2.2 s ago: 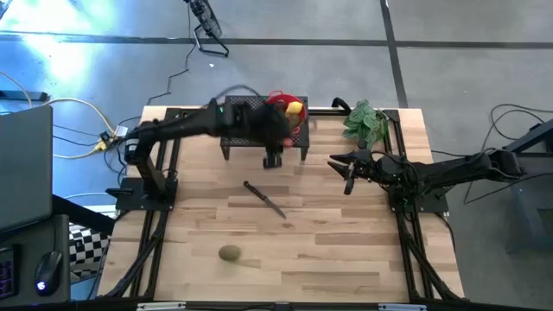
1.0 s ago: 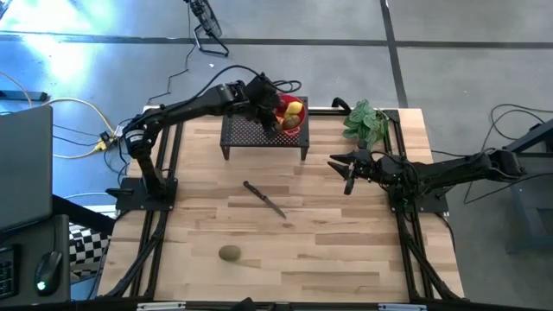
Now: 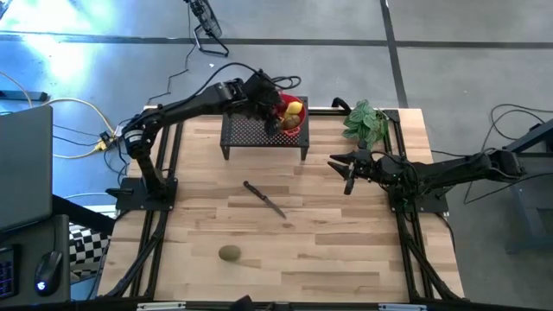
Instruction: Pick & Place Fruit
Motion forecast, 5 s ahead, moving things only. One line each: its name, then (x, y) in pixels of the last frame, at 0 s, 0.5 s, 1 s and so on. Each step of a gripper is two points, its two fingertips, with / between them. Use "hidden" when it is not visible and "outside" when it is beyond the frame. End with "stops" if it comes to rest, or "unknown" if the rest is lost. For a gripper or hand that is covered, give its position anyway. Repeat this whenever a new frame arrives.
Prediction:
robot's left gripper: (273, 108)/(280, 119) (275, 110)/(277, 118) (260, 149)/(260, 150) (238, 189)/(238, 189) (226, 228)/(226, 228) (225, 242)/(225, 243) (227, 238)/(225, 256) (228, 237)/(225, 258) (230, 240)/(228, 260) stops

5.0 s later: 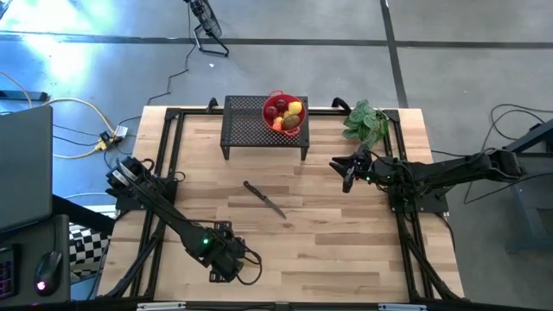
brown kiwi: hidden hidden hidden hidden hidden hidden hidden (264, 174) (267, 142) (270, 109) (275, 107)
robot's left gripper: (232, 243)/(230, 263) (233, 241)/(231, 261) (233, 241)/(232, 261) (232, 244)/(231, 262) (232, 245)/(231, 260) (234, 243)/(233, 257) (245, 219)/(246, 234) (263, 160)/(269, 174) (268, 123)/(276, 135) (268, 105)/(277, 115) (281, 99)/(290, 108)

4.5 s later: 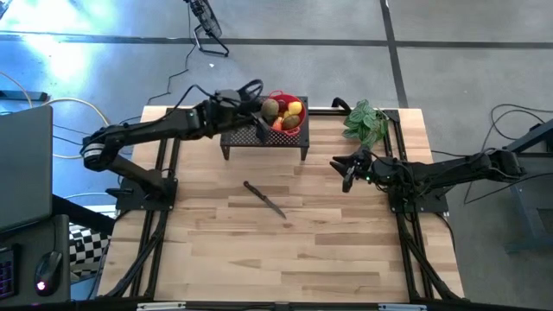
brown kiwi: (270, 109) (275, 107) (279, 105) stops
robot's left gripper: (268, 105)/(277, 115) (281, 99)/(290, 108) (276, 97)/(286, 105) (281, 100)/(290, 107) (280, 99)/(289, 106) (281, 101)/(290, 108) (281, 101)/(289, 108) (280, 101)/(292, 110) (279, 95)/(293, 107) (275, 93)/(288, 105) (269, 113)/(276, 128)

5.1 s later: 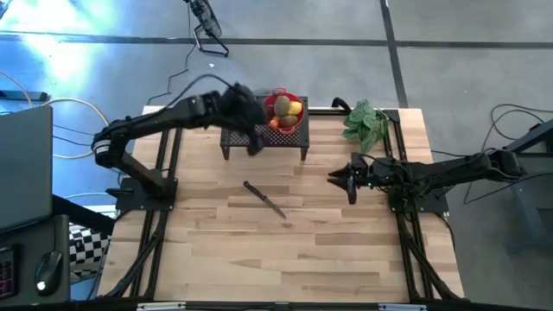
robot's left gripper: (268, 120)/(274, 135) (259, 159)/(259, 170) (255, 174)/(255, 180) (255, 176)/(255, 182) (253, 172)/(253, 177) (254, 172)/(254, 177) (249, 174)/(249, 179) (250, 178)/(250, 183) (260, 184)/(262, 188) (258, 192)/(261, 196) (256, 186)/(262, 193)

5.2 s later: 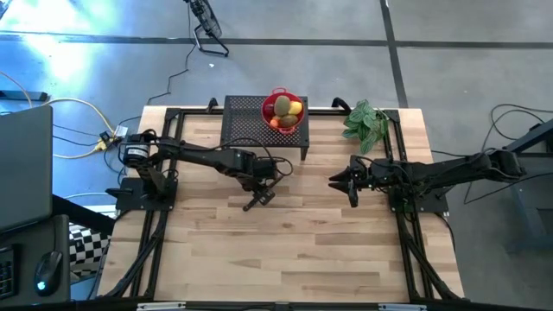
black-handled knife: (264, 193) (264, 193) (264, 193) (264, 193) (264, 192) (264, 191) (271, 191) (275, 164) (260, 121) (250, 106) (248, 110)
robot's left gripper: (256, 185)/(263, 192) (256, 186)/(263, 193) (257, 186)/(264, 193) (256, 189)/(264, 196) (256, 193)/(262, 200) (257, 196)/(258, 197) (265, 194)/(266, 197) (272, 174)/(274, 176) (258, 123)/(260, 125) (243, 98)/(246, 99) (240, 114)/(242, 115)

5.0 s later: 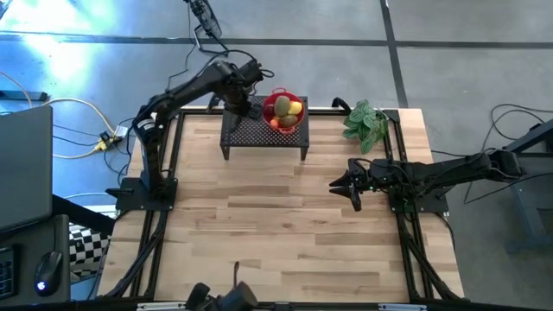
robot's left gripper: (240, 114)/(242, 115) (245, 116)/(247, 117) (242, 121)/(245, 122) (241, 119)/(250, 122) (244, 110)/(254, 114) (242, 111)/(246, 113) (252, 105)/(252, 105) (270, 131)/(270, 131) (294, 173)/(294, 173) (300, 188)/(300, 188) (296, 194)/(296, 194)

